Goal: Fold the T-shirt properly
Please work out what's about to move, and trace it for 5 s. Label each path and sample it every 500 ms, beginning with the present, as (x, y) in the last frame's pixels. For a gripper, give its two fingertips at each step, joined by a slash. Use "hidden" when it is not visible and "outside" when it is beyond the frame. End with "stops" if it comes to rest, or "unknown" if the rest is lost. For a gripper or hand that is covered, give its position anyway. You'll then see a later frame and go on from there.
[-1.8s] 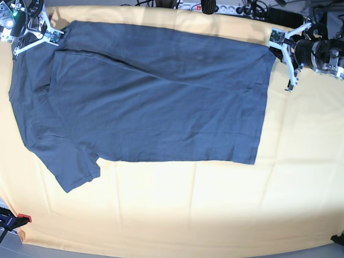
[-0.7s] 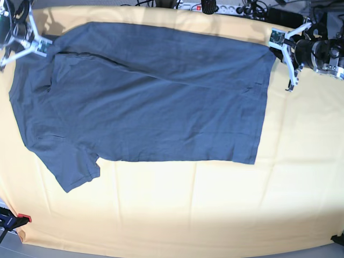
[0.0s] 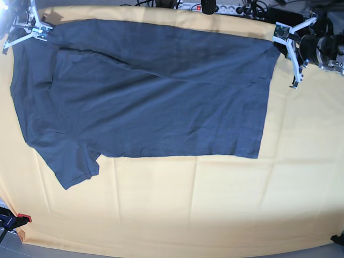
dark blue T-shirt: (137, 94) (136, 93) (135, 93) (135, 93) (135, 93) (135, 93) (137, 93) (141, 94) (144, 95) (145, 95) (147, 99)
robot's left gripper: (276, 46)/(276, 45) (278, 57)/(284, 35) (276, 55)/(283, 33) (294, 132)/(288, 111) (301, 178)/(287, 177) (274, 152)/(264, 154) (244, 148)/(242, 148) (254, 154)/(253, 154) stops
robot's right gripper: (36, 17)/(35, 19) (35, 4)/(25, 26) (32, 20)/(20, 44) (15, 72)/outside (9, 90)/outside (10, 89)/outside (11, 91)/outside (23, 131)/(3, 138) (49, 169)/(35, 165) (71, 164)/(59, 159) (47, 162)/(33, 156)

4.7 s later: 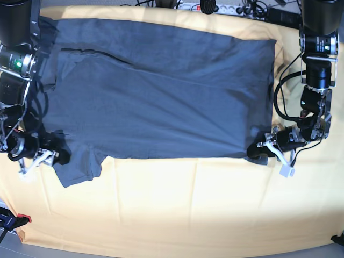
dark blue T-shirt: (146, 95) (147, 101) (149, 108) (151, 114) (150, 120) (148, 111) (146, 105) (143, 97) (141, 93) (141, 91) (141, 90)
robot's left gripper: (253, 154)/(253, 154) (253, 154)/(253, 154) (254, 155)/(253, 155) (261, 182)/(261, 182) (255, 191)/(255, 190) (247, 178)/(247, 178) (259, 163)/(258, 163) (259, 140)/(259, 140) (271, 118)/(270, 117) (270, 115)/(269, 114) (270, 115)/(269, 115)
robot's right gripper: (66, 164)/(54, 159) (57, 158)/(43, 153) (61, 169)/(60, 168) (54, 181)/(54, 181) (57, 193)/(57, 192) (46, 165)/(45, 165) (38, 152)/(37, 152) (40, 142)/(39, 143) (40, 136)/(39, 136) (40, 120)/(39, 120) (39, 116)/(39, 116)

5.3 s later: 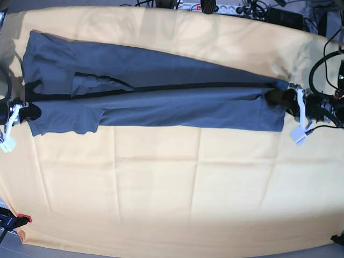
dark blue T-shirt: (141, 89) (141, 90) (141, 90) (141, 90) (141, 90) (163, 94) (187, 99) (170, 97) (159, 96) stops
robot's left gripper: (269, 101)/(269, 100) (281, 115)/(272, 104) (329, 151)/(318, 145) (304, 107)/(295, 110) (263, 107)/(255, 106) (285, 117)/(284, 117) (318, 130)/(317, 130) (282, 133)/(281, 133) (222, 121)/(221, 121) (218, 124)/(212, 121) (229, 111)/(228, 111)
robot's right gripper: (41, 117)/(40, 118) (29, 128)/(20, 133) (14, 146)/(14, 146) (15, 147)/(15, 147) (12, 148)/(12, 148) (14, 148)/(13, 148) (17, 148)/(16, 148) (23, 146)/(22, 146) (23, 146)/(22, 146) (22, 146)/(22, 147) (23, 158)/(15, 160)

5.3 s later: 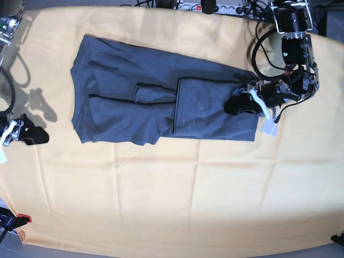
dark blue T-shirt: (156, 96) (158, 96) (158, 96) (159, 96) (159, 96) (142, 95) (125, 97) (133, 101) (145, 103) (151, 101) (157, 101)
robot's left gripper: (231, 110)/(231, 110) (250, 111)/(249, 111) (255, 111)/(255, 111) (253, 114)/(252, 114) (253, 115)/(253, 115) (257, 117)/(256, 117) stops
robot's right gripper: (45, 144)/(38, 145) (77, 104)/(70, 105) (96, 104)/(91, 104) (104, 102)/(99, 102) (114, 94)/(113, 94) (81, 106)/(80, 107) (45, 125)/(43, 125) (113, 122)/(113, 122) (141, 135)/(141, 136) (190, 109)/(189, 110) (204, 125)/(196, 150)

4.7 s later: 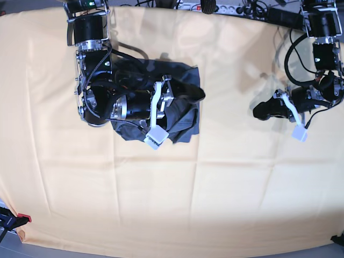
dark blue T-shirt: (153, 101) (160, 101) (162, 101) (162, 101) (163, 101) (163, 101) (166, 99) (170, 98) (170, 94) stops
robot's left gripper: (258, 116)/(257, 116) (258, 116)/(257, 116) (258, 117)/(257, 117) (258, 116)/(257, 116) (257, 116)/(257, 116) (256, 117)/(256, 117) (256, 117)/(256, 117) (256, 117)/(256, 117) (256, 115)/(255, 115) (237, 108)/(237, 107) (193, 59)/(193, 58)
robot's right gripper: (202, 98)/(191, 116) (175, 140)/(165, 164) (153, 97)/(144, 119) (168, 82)/(159, 98) (168, 92)/(168, 92) (166, 89)/(163, 95) (179, 90)/(178, 91) (220, 73)/(220, 75) (244, 57)/(236, 89) (163, 147)/(162, 148) (152, 164)/(151, 165)

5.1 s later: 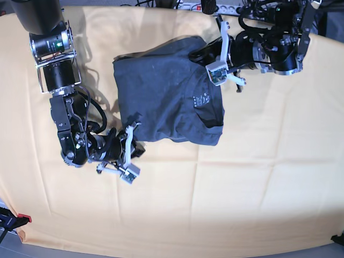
dark blue T-shirt: (169, 93) (169, 93) (169, 102) (171, 108) (173, 113) (173, 113) (173, 113) (173, 113) (174, 111) stops
robot's left gripper: (192, 58)/(192, 57) (193, 56)/(193, 55) (194, 92)/(194, 91) (210, 137)/(209, 137) (211, 171)/(210, 170) (247, 139)/(246, 139) (225, 148)/(224, 148) (201, 160)/(200, 160) (204, 180)/(203, 180) (211, 166)/(210, 166) (230, 154)/(230, 154)
robot's right gripper: (148, 151)/(147, 152) (148, 139)/(147, 140) (134, 117)/(134, 117) (141, 82)/(141, 83) (113, 110)/(112, 110) (123, 95)/(123, 96) (129, 86)/(128, 87) (154, 86)/(154, 86) (146, 94)/(145, 95) (149, 97)/(149, 97) (131, 88)/(130, 89)

